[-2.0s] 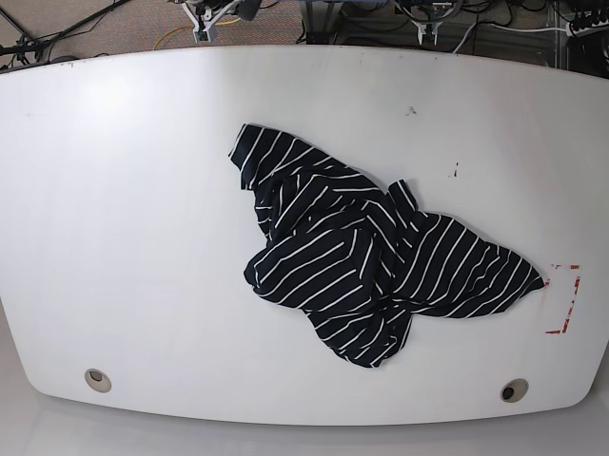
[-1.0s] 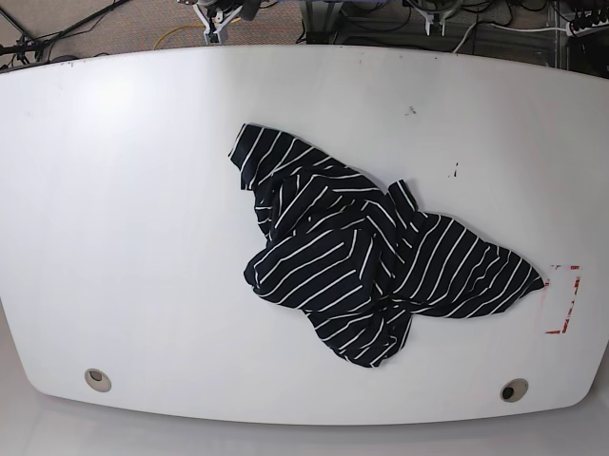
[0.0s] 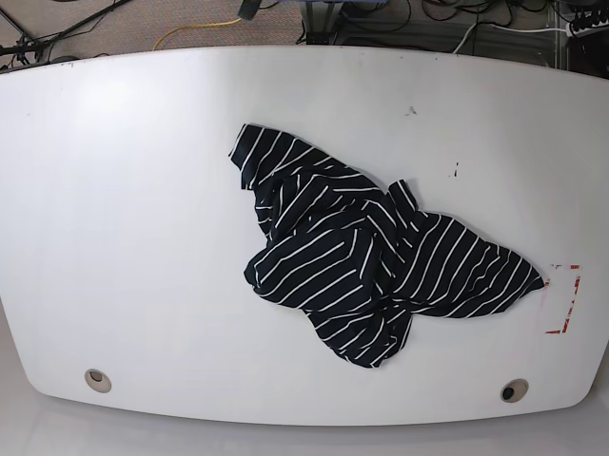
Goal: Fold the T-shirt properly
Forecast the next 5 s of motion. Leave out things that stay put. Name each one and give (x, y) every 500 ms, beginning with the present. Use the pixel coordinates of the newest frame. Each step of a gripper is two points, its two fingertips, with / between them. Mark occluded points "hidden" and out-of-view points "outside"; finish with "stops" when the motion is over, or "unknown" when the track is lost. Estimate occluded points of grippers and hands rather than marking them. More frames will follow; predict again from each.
robot's left gripper: outside outside (505, 29)/(465, 26) (508, 51)/(465, 49) (513, 67)/(470, 66) (530, 101)/(495, 102) (536, 119)/(492, 122) (533, 128)/(490, 131) (546, 162)/(504, 169) (554, 242)/(518, 257) (555, 267)/(525, 284)
robot's right gripper: outside outside (174, 50)/(163, 51) (222, 121)/(193, 131) (287, 195)/(259, 217) (317, 233)/(294, 255) (328, 235)/(309, 260) (347, 245)/(335, 260) (330, 264)/(329, 266) (302, 275)/(300, 276) (290, 269)/(287, 270)

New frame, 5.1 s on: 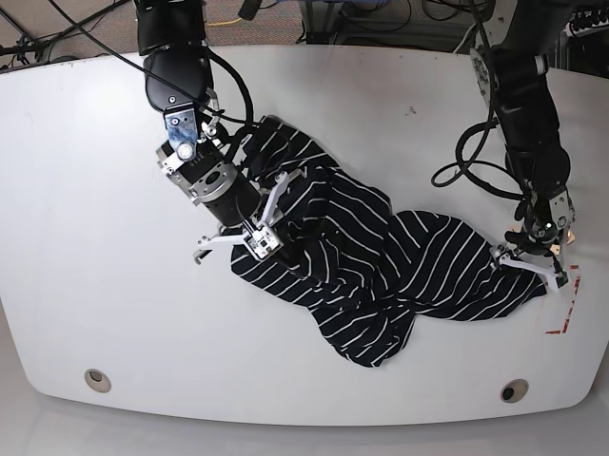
navy T-shirt with white stripes: (369, 253) (360, 260) (351, 267) (365, 327) (380, 386) (384, 365) (381, 290) (378, 215) (378, 194) (377, 182) (376, 181)
robot's left gripper: (550, 264)/(520, 282) (535, 270)/(514, 285) (537, 282)/(536, 282) (601, 353)/(600, 354) outside (606, 416)/(605, 417) (570, 267)/(569, 267) (563, 158)/(562, 158) (574, 146)/(573, 146) stops
robot's right gripper: (289, 266)/(286, 267) (255, 266)/(253, 268) (213, 302)/(211, 303) (173, 396)/(171, 397) outside (130, 396)/(128, 397) (155, 273)/(153, 274) (179, 184)/(177, 184) (192, 131)/(166, 135) (174, 137)/(159, 132) (206, 138)/(191, 134)

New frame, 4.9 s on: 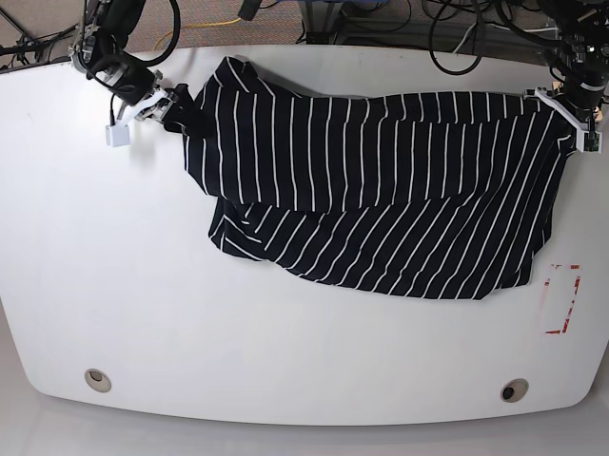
navy T-shirt with white stripes: (377, 182) (374, 178) (366, 167) (326, 210) (334, 292) (344, 336) (346, 351) (340, 307) (328, 224) (335, 198) (359, 222)
robot's left gripper: (572, 142)/(571, 142) (561, 146)/(560, 146) (538, 158)/(537, 158) (528, 243)/(527, 243) (561, 358)/(560, 358) outside outside (548, 331)/(547, 331) (523, 186)/(522, 186) (532, 150)/(531, 150) (536, 152)/(535, 152)
robot's right gripper: (201, 138)/(184, 133) (198, 123)/(197, 123) (197, 100)/(194, 100) (159, 197)/(156, 198) (131, 326)/(128, 327) outside outside (119, 287)/(117, 287) (121, 181)/(118, 182) (143, 161)/(140, 162) (180, 247)/(178, 247)

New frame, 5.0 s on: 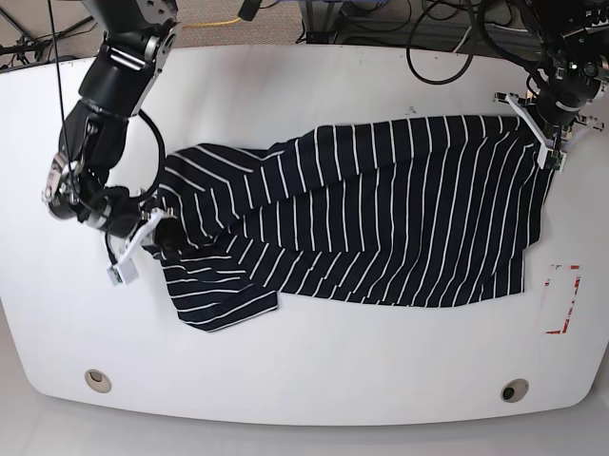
navy T-shirt with white stripes: (359, 222) (365, 241) (362, 241) (362, 241) (360, 237) (352, 222) (340, 231) (318, 270) (333, 359) (366, 397) (246, 343)
robot's left gripper: (536, 152)/(535, 152) (544, 187)/(543, 187) (541, 194)/(540, 194) (541, 194)/(540, 194) (540, 190)/(539, 189) (529, 155)/(528, 155) (501, 234)/(500, 234) (544, 331)/(543, 331) (598, 452)/(597, 452) outside (581, 433)/(580, 433)
robot's right gripper: (180, 247)/(178, 247) (211, 290)/(188, 290) (190, 210)/(160, 213) (229, 195)/(201, 198) (214, 195)/(213, 195) (210, 124)/(209, 124) (184, 194)/(183, 194) (149, 292)/(147, 293) (106, 443)/(105, 444) outside (90, 405)/(88, 406)

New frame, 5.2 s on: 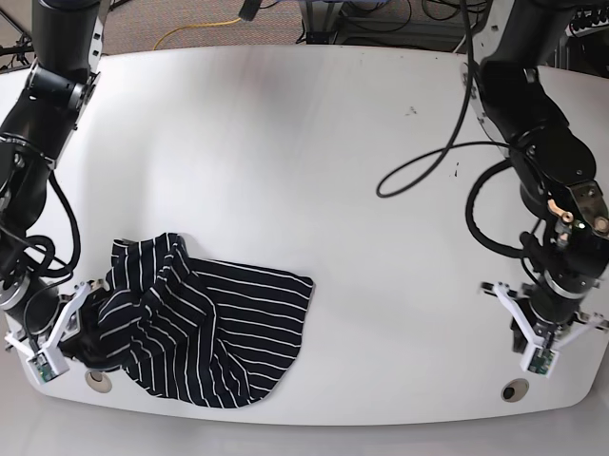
navy T-shirt with white stripes: (198, 321) (203, 321) (224, 321) (283, 297) (343, 273) (363, 268) (359, 271) (353, 271) (346, 270) (352, 262) (343, 272)
robot's left gripper: (524, 362)/(523, 361) (537, 301)/(536, 301) outside outside outside (544, 247)/(515, 248) (480, 242)/(454, 246) (443, 267)/(421, 275) (442, 269)/(441, 269) (547, 275)/(546, 276) (588, 299)/(567, 306)
robot's right gripper: (100, 363)/(99, 364) (164, 347)/(162, 348) (357, 359)/(355, 361) (494, 303)/(494, 305) (367, 377)/(366, 379) (281, 364)/(279, 366) (240, 353)/(238, 354) (236, 341)/(235, 342) (199, 347)/(197, 348) (137, 347)/(135, 348) (153, 312)/(151, 312)

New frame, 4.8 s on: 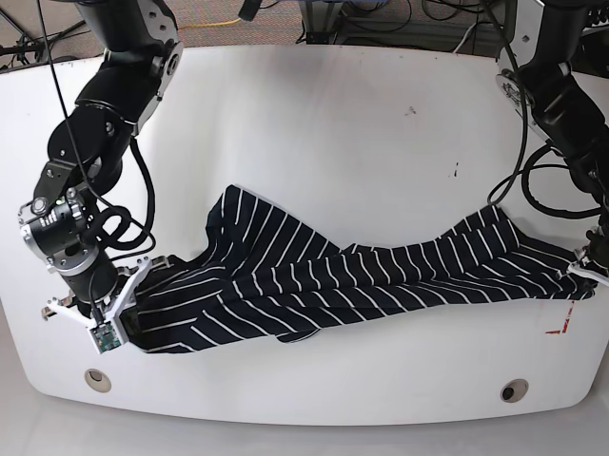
navy T-shirt with white stripes: (333, 276) (358, 266) (360, 266) (360, 266) (360, 265) (361, 263) (357, 237) (329, 260) (338, 355) (356, 394) (366, 421)
robot's left gripper: (590, 295)/(589, 295) (582, 275)/(548, 282) (541, 215)/(511, 213) (515, 221)/(484, 218) (507, 239)/(479, 239) (502, 238)/(500, 238) (567, 219)/(565, 218) (586, 310)/(583, 310) outside outside outside
robot's right gripper: (133, 339)/(131, 339) (179, 284)/(177, 285) (188, 265)/(186, 266) (188, 263)/(186, 264) (185, 264)/(183, 265) (184, 263)/(183, 264) (134, 232)/(132, 232) (132, 331)/(131, 331) (117, 454)/(115, 454) outside outside

